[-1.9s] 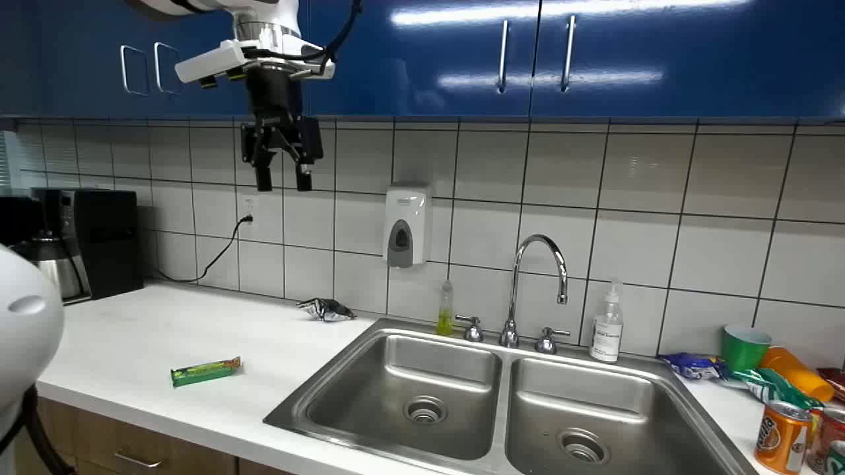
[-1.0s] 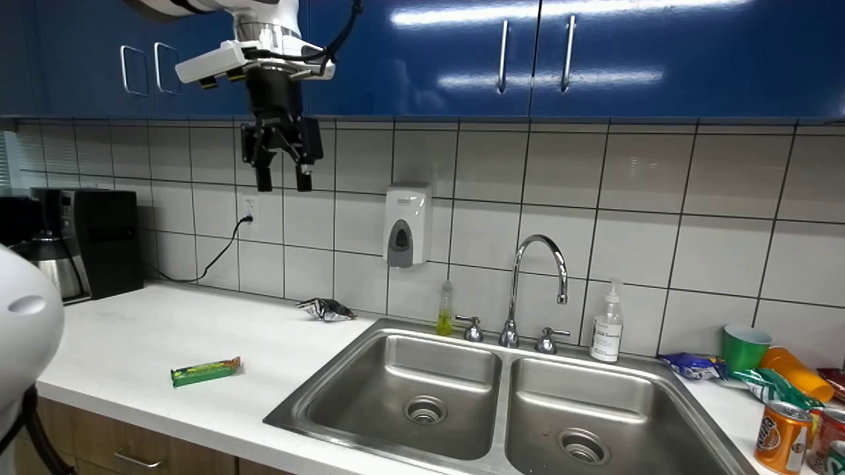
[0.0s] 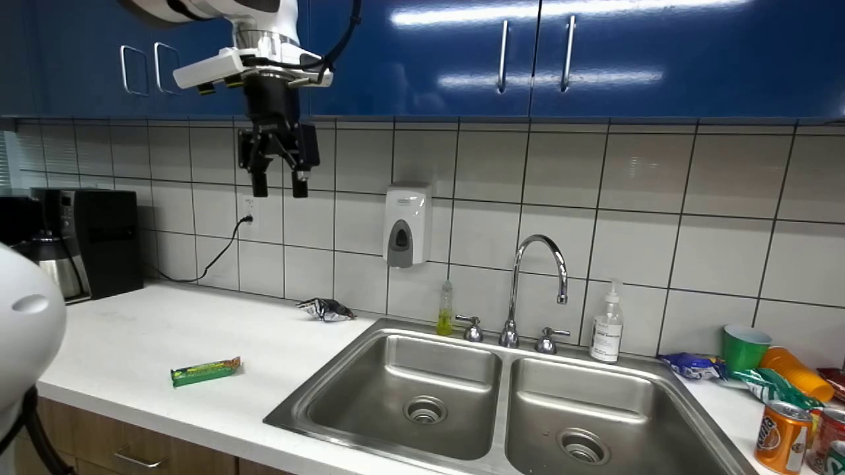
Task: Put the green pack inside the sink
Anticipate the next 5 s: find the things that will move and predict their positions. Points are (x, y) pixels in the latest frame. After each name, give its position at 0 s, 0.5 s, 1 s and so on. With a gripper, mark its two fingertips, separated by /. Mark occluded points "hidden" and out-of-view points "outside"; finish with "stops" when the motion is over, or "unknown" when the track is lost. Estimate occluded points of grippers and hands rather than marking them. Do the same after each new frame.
gripper: (300, 199)/(262, 198) (268, 217)/(229, 213) (243, 236)/(201, 231) (227, 259)/(184, 254) (213, 283)/(169, 278) (203, 305)/(159, 301) (191, 325)/(148, 320) (187, 337)/(146, 330) (180, 341)/(148, 334) (172, 347)/(146, 340) (169, 352)/(146, 344)

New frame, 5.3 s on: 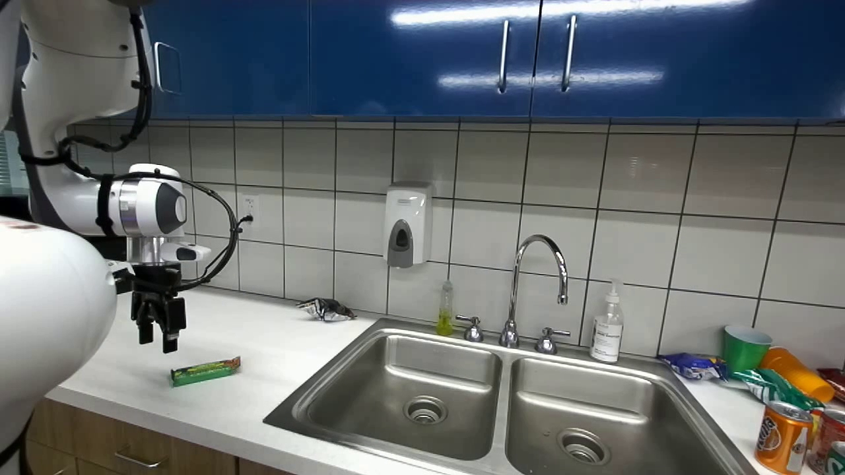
gripper: (170, 352)/(146, 344) (175, 352)/(152, 344) (174, 364)/(152, 354) (173, 368)/(156, 356) (186, 372)/(175, 358) (194, 375)/(186, 360) (197, 376)/(191, 361) (204, 377)/(199, 362) (204, 381)/(200, 370) stops

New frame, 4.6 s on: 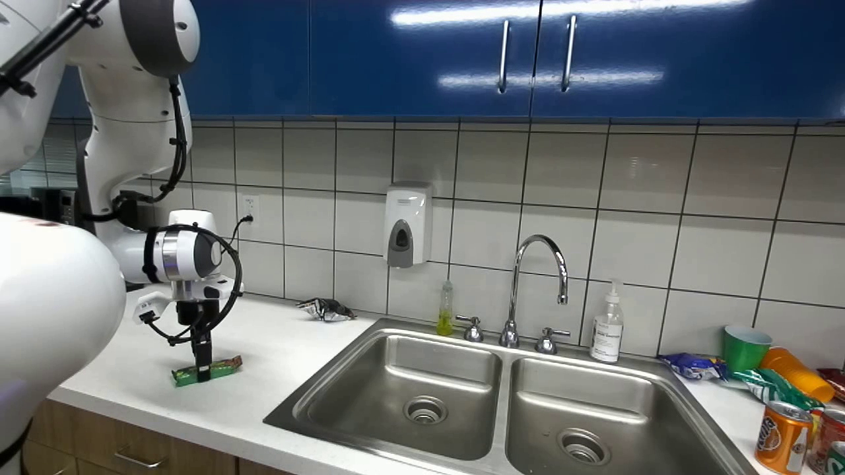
green snack pack: (207, 371) (210, 363) (210, 352) (210, 338) (206, 327) (207, 321) (208, 315) (210, 309) (226, 309) (243, 309) (262, 310)
gripper: (204, 380)/(202, 373) (207, 372)/(204, 365) (208, 361)/(204, 354) (209, 346)/(203, 341) (207, 335)/(197, 331) (205, 327)/(193, 323) (205, 318)/(192, 315) (213, 316)/(200, 313) (230, 316)/(218, 312) (246, 317)/(235, 313) (263, 318)/(253, 313)

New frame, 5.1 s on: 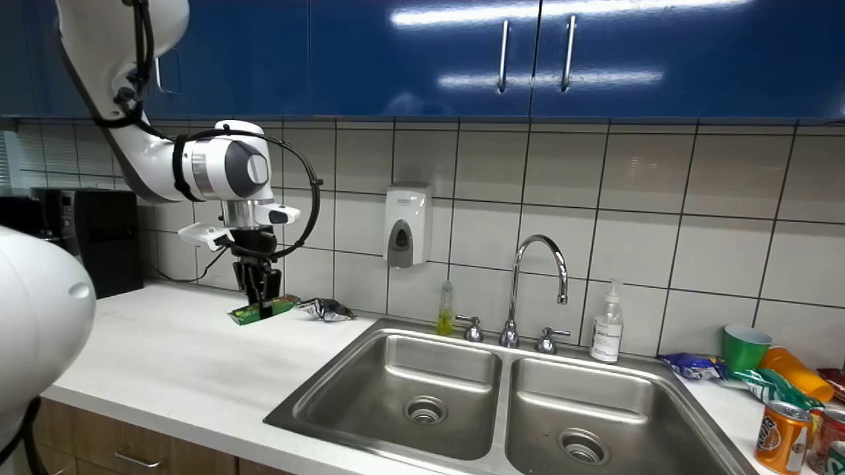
green snack pack: (264, 310) (282, 312) (294, 314) (294, 315) (302, 321) (321, 336) (340, 351) (358, 365) (374, 380) (375, 397) (375, 408)
gripper: (265, 318)/(255, 314) (285, 321)/(275, 315) (295, 325)/(286, 319) (294, 325)/(285, 319) (296, 332)/(287, 326) (318, 346)/(309, 340) (339, 360)/(331, 354) (360, 373)/(352, 366) (373, 390)/(365, 383) (372, 408)/(365, 400) (367, 420)/(360, 412)

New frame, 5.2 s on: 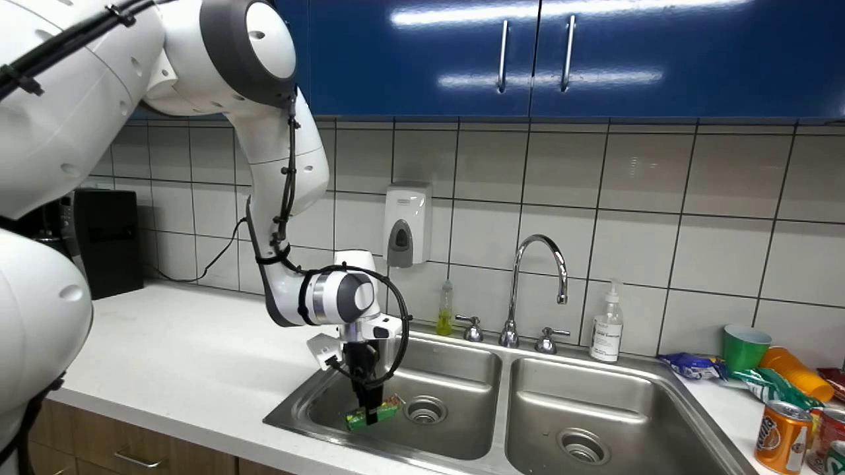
green snack pack: (375, 413) (385, 421) (391, 430) (396, 432) (401, 434) stops
gripper: (371, 424)/(364, 416) (381, 434)/(375, 426) (388, 444)/(382, 435) (393, 448)/(386, 439) (396, 452)/(385, 436) (398, 426)/(384, 408) (389, 406)/(375, 390) (375, 395)/(353, 384) (358, 381)/(330, 371) (336, 376)/(305, 366) (308, 367)/(275, 356)

